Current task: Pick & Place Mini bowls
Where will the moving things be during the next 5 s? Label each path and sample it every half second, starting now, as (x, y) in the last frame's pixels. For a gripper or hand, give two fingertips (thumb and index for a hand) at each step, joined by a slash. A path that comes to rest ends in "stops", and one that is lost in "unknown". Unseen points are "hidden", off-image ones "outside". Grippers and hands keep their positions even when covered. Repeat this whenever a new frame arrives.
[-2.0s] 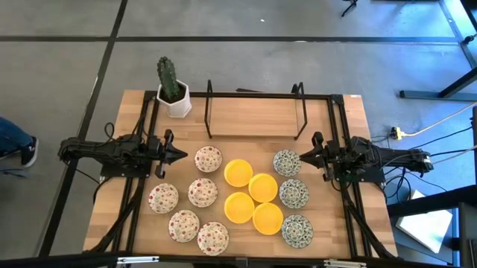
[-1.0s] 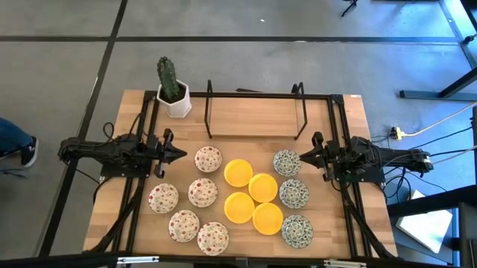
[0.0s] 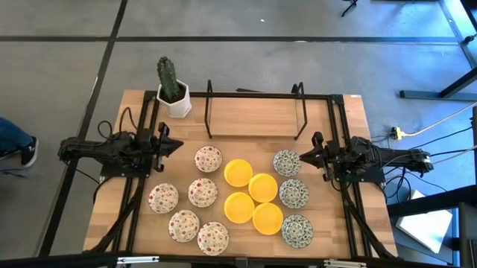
white bowl with red floral pattern: (209, 159) (209, 159) (209, 159) (209, 159) (209, 159) (209, 159) (207, 157) (208, 156) (217, 148) (240, 106) (238, 101)
robot's left gripper: (183, 142)/(183, 142) (192, 136)/(192, 136) (201, 141)/(201, 142) (199, 138)/(204, 148) (197, 140)/(204, 149) (197, 142)/(203, 152) (197, 143)/(202, 152) (202, 148)/(202, 148) (214, 133)/(214, 133) (236, 91)/(236, 92) (237, 90)/(237, 91)

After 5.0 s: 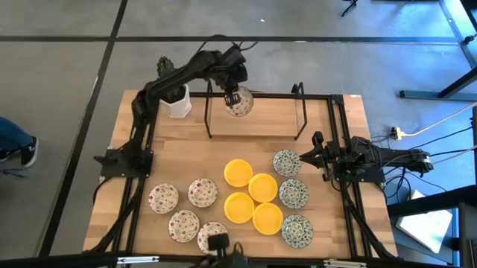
white bowl with red floral pattern: (238, 101) (237, 108) (235, 111) (234, 111) (232, 110) (230, 107) (230, 105) hidden hidden (230, 105) (230, 105)
hand on the left: outside outside (210, 266)/(203, 261) (210, 265)/(203, 258) (210, 263)/(204, 253) (208, 260)/(200, 248) outside outside outside outside outside
robot's left gripper: (237, 90)/(237, 91) (235, 99)/(235, 99) (232, 102)/(232, 102) (230, 100)/(230, 101) (228, 101)/(229, 102) (223, 94)/(225, 98) (224, 89)/(227, 97) (228, 101)/(230, 107) (235, 126)/(235, 126) (232, 121)/(232, 122) (231, 119)/(231, 119)

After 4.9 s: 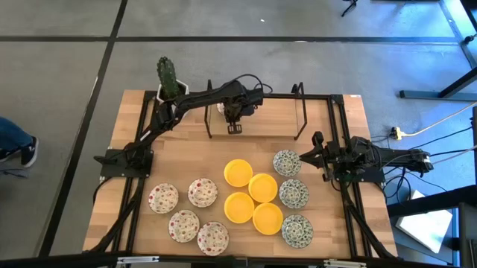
robot's left gripper: (231, 119)/(231, 119) (230, 129)/(230, 129) (221, 140)/(221, 141) (211, 157)/(211, 157) (218, 156)/(218, 156) (215, 147)/(215, 147) (207, 148)/(207, 148) (200, 145)/(200, 145) stops

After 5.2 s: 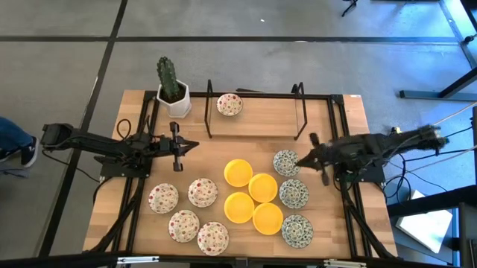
teal patterned bowl: (287, 163) (287, 163) (287, 163) (287, 163) (287, 163) (288, 163) (292, 161) (297, 160) (304, 158) (316, 154) (301, 141)
robot's right gripper: (294, 165)/(294, 165) (287, 164)/(287, 157) (281, 156)/(280, 147) (283, 149)/(282, 141) (283, 152)/(281, 145) (283, 154)/(282, 147) (283, 150)/(282, 149) (280, 144)/(279, 144) (306, 140)/(306, 140) (316, 142)/(316, 142) (305, 126)/(305, 126)

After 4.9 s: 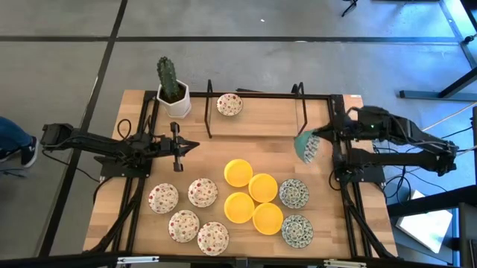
teal patterned bowl: (307, 146) (277, 122) (276, 109) (276, 105) (277, 106) (277, 110) (275, 116) (277, 115) (277, 109) stops
robot's right gripper: (308, 132)/(308, 132) (283, 105)/(283, 105) (280, 93)/(280, 92) (280, 96)/(280, 96) (285, 98)/(285, 97) (281, 99)/(281, 99) (277, 105)/(277, 104) (278, 104)/(278, 103) (280, 101)/(281, 96) (272, 102)/(274, 97) (270, 127)/(270, 127)

